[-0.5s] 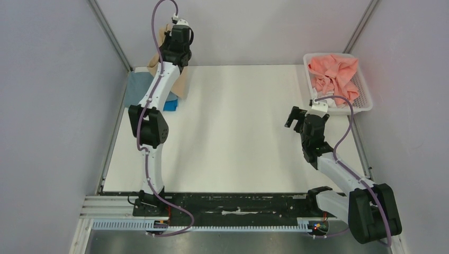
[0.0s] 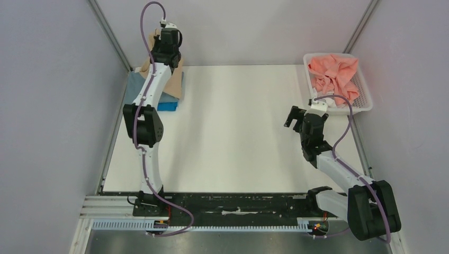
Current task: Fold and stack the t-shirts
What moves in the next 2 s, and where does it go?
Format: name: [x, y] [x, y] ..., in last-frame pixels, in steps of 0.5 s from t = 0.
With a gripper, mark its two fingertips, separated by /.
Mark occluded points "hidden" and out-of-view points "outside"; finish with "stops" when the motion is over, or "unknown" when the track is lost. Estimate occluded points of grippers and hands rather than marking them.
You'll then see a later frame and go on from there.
tan folded t-shirt: [163, 69] [156, 78] [154, 81] stops
robot's left gripper: [151, 54]/[151, 54] [138, 70]/[138, 70] [133, 82]/[147, 77] [176, 99]/[191, 94] [177, 138]/[192, 135]
robot's right gripper: [290, 115]/[310, 119] [289, 117]/[309, 121] [291, 115]/[312, 120] [292, 129]/[312, 134] [292, 132]/[311, 137]

